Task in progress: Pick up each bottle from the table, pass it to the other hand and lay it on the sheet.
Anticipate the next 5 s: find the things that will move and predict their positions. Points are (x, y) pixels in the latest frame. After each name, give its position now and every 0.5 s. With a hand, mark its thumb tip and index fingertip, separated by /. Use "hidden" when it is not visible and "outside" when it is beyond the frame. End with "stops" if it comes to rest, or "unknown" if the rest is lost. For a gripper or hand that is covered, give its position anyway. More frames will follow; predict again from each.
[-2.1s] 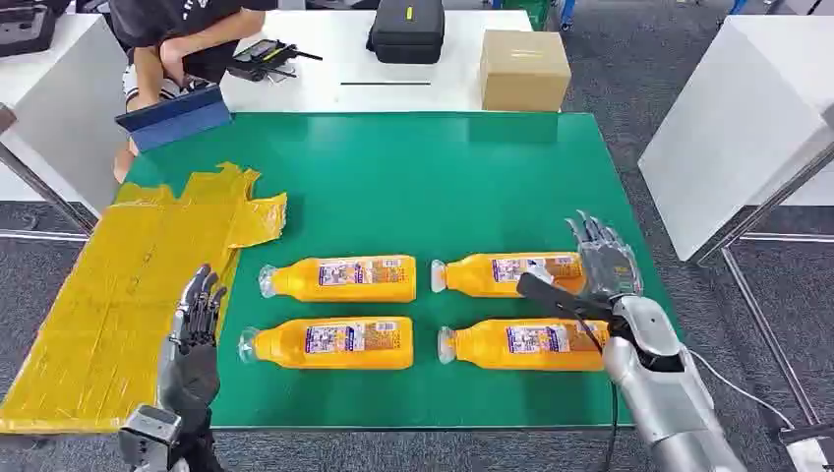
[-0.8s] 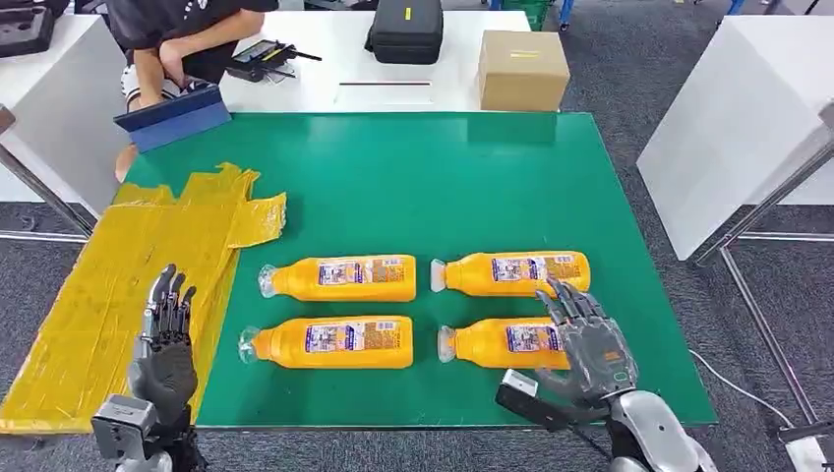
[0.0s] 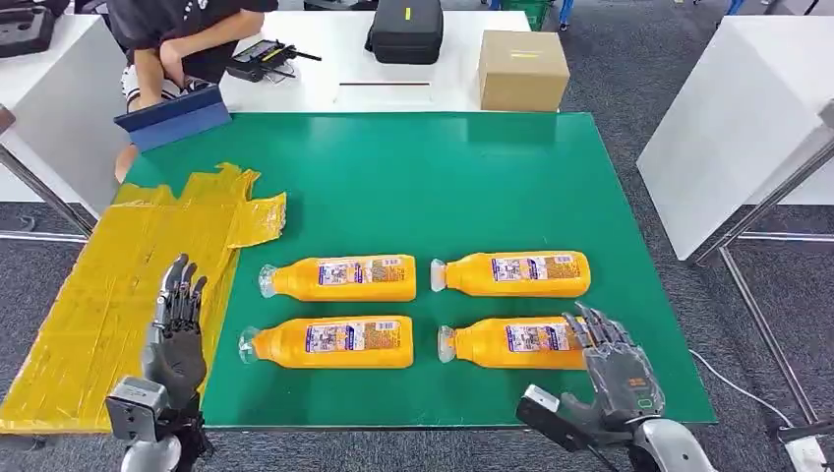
orange bottle: (525, 343) (525, 343) (525, 343) (525, 343) (525, 342) (521, 333) (516, 322) (507, 319) (494, 318) (482, 289) (485, 265)
left robot hand: (205, 278)/(184, 254) (207, 276)/(186, 253) (207, 278)/(186, 254) (208, 278)/(187, 255) (208, 279)/(188, 256) (207, 278)/(186, 256) (205, 279)/(184, 256) (204, 285)/(181, 261) (202, 295)/(180, 271) (212, 285)/(195, 260) (238, 285)/(227, 242)
right robot hand: (560, 396)/(564, 313) (558, 398)/(562, 317) (547, 390)/(554, 312) (544, 380)/(551, 307) (543, 373)/(549, 304) (541, 361)/(545, 298) (538, 353)/(543, 297) (531, 351)/(536, 295) (521, 351)/(523, 293) (514, 333)/(513, 267) (507, 318)/(517, 250)

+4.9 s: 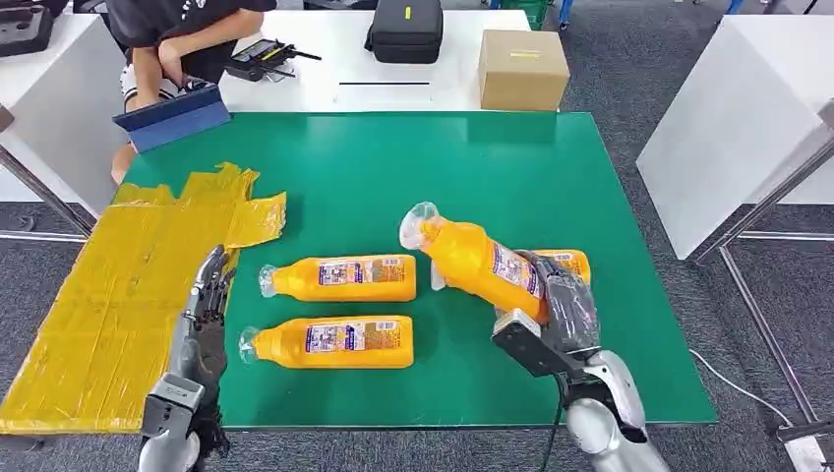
orange bottle: (486, 269) (481, 249) (465, 214) (425, 204) (412, 204) (398, 207) (384, 209) (374, 211) (356, 218) stops
left robot hand: (232, 274)/(220, 246) (265, 331)/(254, 223) (341, 292)/(311, 185) (386, 281)/(360, 178) (403, 271)/(372, 175) (409, 268)/(379, 171) (414, 263)/(397, 158) (409, 261)/(394, 156) (399, 256)/(380, 154) (395, 254)/(378, 154) (390, 245)/(365, 145)
right robot hand: (512, 322)/(517, 252) (487, 301)/(513, 241) (461, 269)/(498, 214) (420, 253)/(453, 198) (404, 249)/(441, 195) (390, 250)/(430, 195) (373, 249)/(417, 194) (366, 252)/(408, 196) (365, 265)/(382, 189) stops

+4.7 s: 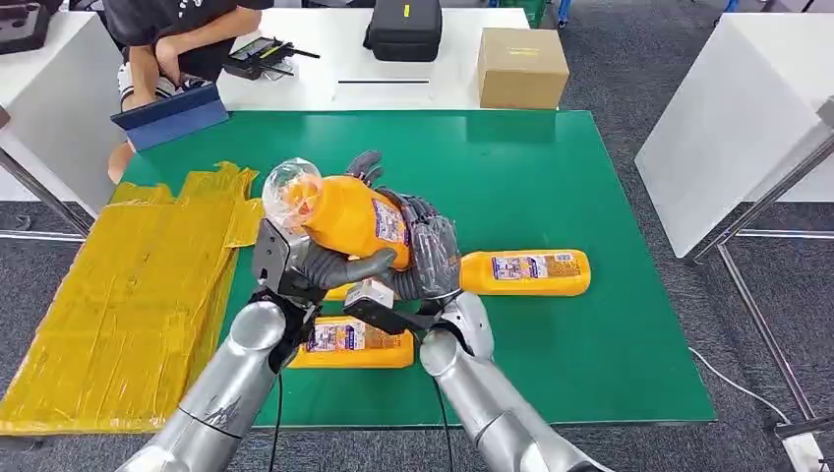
orange bottle: (349, 219) (353, 223) (356, 227) (359, 214) (361, 195) (364, 177) (353, 182) (344, 186) (339, 186) (334, 186) (317, 186)
left robot hand: (394, 253)/(377, 154) (387, 241)/(358, 138) (381, 228)/(339, 123) (379, 223)/(332, 124) (378, 219)/(329, 129) (378, 215)/(326, 134) (384, 214)/(342, 126) (389, 213)/(355, 122) (385, 211)/(356, 130) (380, 209)/(357, 138) (362, 205)/(334, 140)
right robot hand: (364, 266)/(377, 188) (367, 268)/(383, 196) (371, 271)/(390, 204) (372, 262)/(394, 194) (373, 250)/(397, 179) (374, 239)/(400, 164) (371, 244)/(391, 166) (368, 248)/(384, 168) (365, 248)/(382, 170) (361, 248)/(379, 171) (357, 250)/(388, 172)
human hand on the left: (128, 158)/(115, 180) (128, 158)/(115, 180) (128, 158)/(115, 180) (127, 158)/(114, 180) (127, 158)/(114, 180) (126, 158)/(113, 180) (129, 156)/(118, 177) (132, 154)/(122, 174) (137, 150)/(128, 168) (141, 146)/(133, 162) (141, 146)/(133, 162)

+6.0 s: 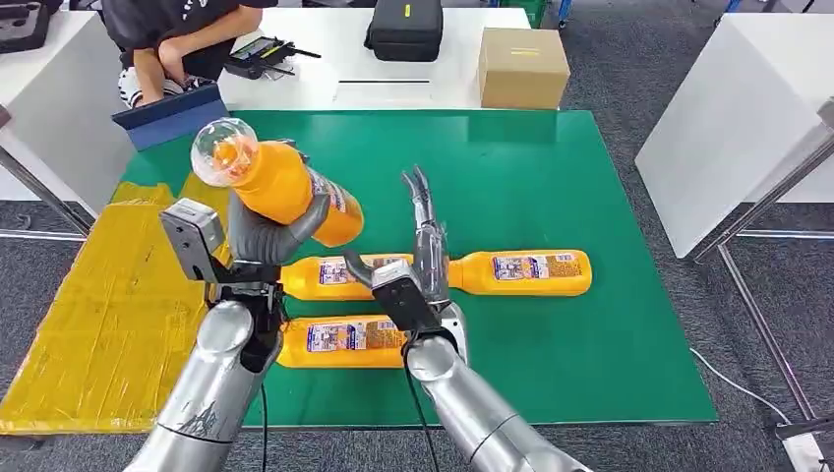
orange bottle: (283, 186) (229, 183) (241, 177) (248, 177) (237, 183) (202, 194) (190, 202) (186, 208) (187, 215) (192, 223) (191, 226)
left robot hand: (325, 197)/(289, 143) (280, 196)/(228, 154) (271, 215)/(271, 141) (271, 215)/(281, 143) (259, 226)/(283, 162) (230, 233)/(248, 178) (220, 238)/(236, 185) (216, 242)/(232, 190) (215, 248)/(233, 196) (218, 256)/(236, 204) (217, 257)/(234, 206)
right robot hand: (348, 254)/(405, 173) (427, 278)/(511, 197) (504, 296)/(607, 227) (513, 299)/(618, 231) (524, 303)/(630, 237) (535, 307)/(645, 243) (540, 309)/(651, 247) stops

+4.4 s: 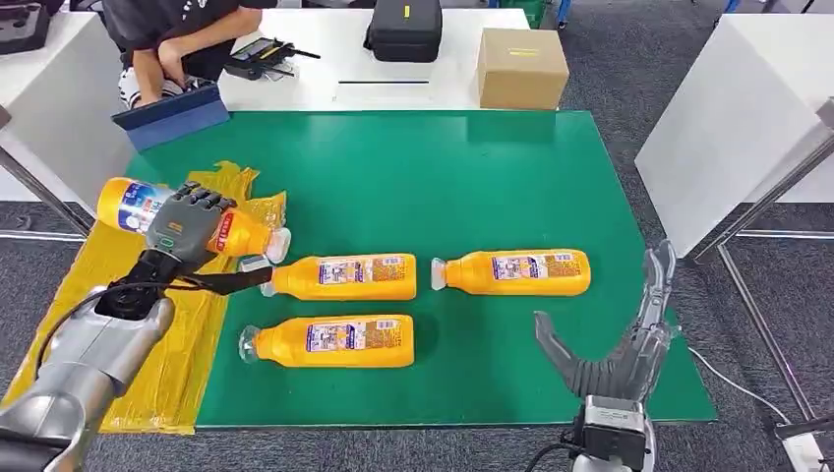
orange bottle: (192, 222) (191, 225) (191, 228) (190, 231) (188, 233) (191, 241) (202, 245) (214, 248) (212, 252) stops
left robot hand: (218, 254)/(236, 202) (217, 256)/(234, 206) (216, 257)/(232, 208) (215, 258)/(231, 211) (211, 261)/(225, 213) (214, 264)/(228, 219) (225, 267)/(235, 216) (243, 263)/(238, 198) (253, 253)/(229, 175) (264, 243)/(220, 151) (275, 254)/(225, 157)
right robot hand: (538, 313)/(652, 250) (538, 310)/(649, 248) (538, 308)/(649, 246) (538, 306)/(648, 244) (533, 303)/(641, 240) (529, 301)/(634, 237) (526, 302)/(632, 238) (527, 303)/(631, 238) (530, 301)/(629, 235) (532, 298)/(626, 233) (541, 310)/(606, 240)
human hand on the left: (142, 146)/(134, 162) (142, 146)/(134, 162) (142, 146)/(134, 162) (142, 146)/(134, 162) (142, 146)/(134, 162) (142, 146)/(134, 162) (142, 146)/(134, 162) (131, 140)/(123, 155) (102, 125)/(96, 139) (74, 109)/(68, 124) (104, 153)/(98, 170)

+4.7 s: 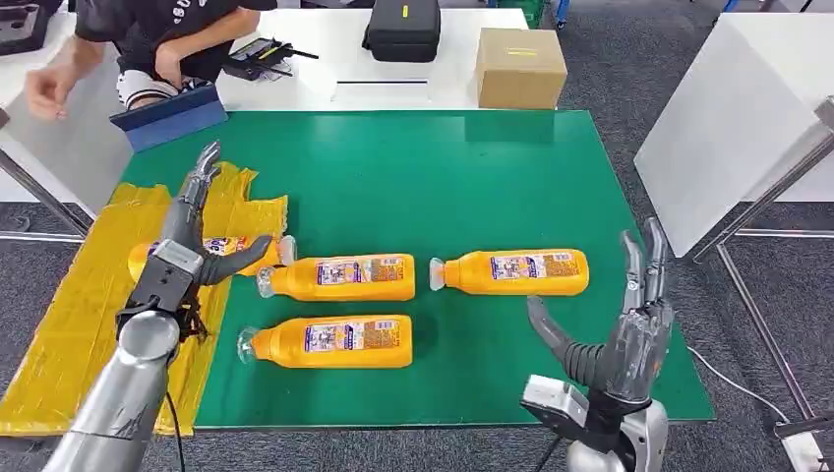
orange bottle: (208, 257) (208, 255) (208, 227) (223, 119) (278, 46) (318, 76) (324, 76) stops
orange bottle: (512, 272) (512, 272) (512, 272) (512, 272) (512, 272) (512, 272) (512, 272) (512, 271) (510, 269) (493, 257) (502, 232)
left robot hand: (268, 239)/(216, 142) (279, 265)/(231, 167) (290, 282)/(245, 181) (296, 285)/(253, 182) (297, 285)/(254, 182) (294, 284)/(250, 181) (291, 284)/(244, 180) (287, 286)/(238, 183) (285, 284)/(235, 183) (278, 288)/(226, 190) (285, 288)/(236, 191)
right robot hand: (533, 297)/(625, 232) (546, 318)/(594, 246) (555, 322)/(574, 252) (549, 301)/(565, 243) (532, 289)/(544, 234) (524, 287)/(531, 233) (524, 288)/(528, 238) (525, 291)/(530, 246) (525, 291)/(530, 246) (513, 289)/(521, 236) (506, 277)/(535, 216)
human hand on the left: (63, 103)/(57, 117) (132, 187)/(126, 205) (172, 203)/(164, 232) (207, 105)/(210, 141) (284, 67)/(301, 90) (311, 102)/(316, 125) (313, 97)/(316, 123) (317, 98)/(317, 125) (315, 106)/(317, 123) (308, 108)/(310, 119) (306, 107)/(309, 118)

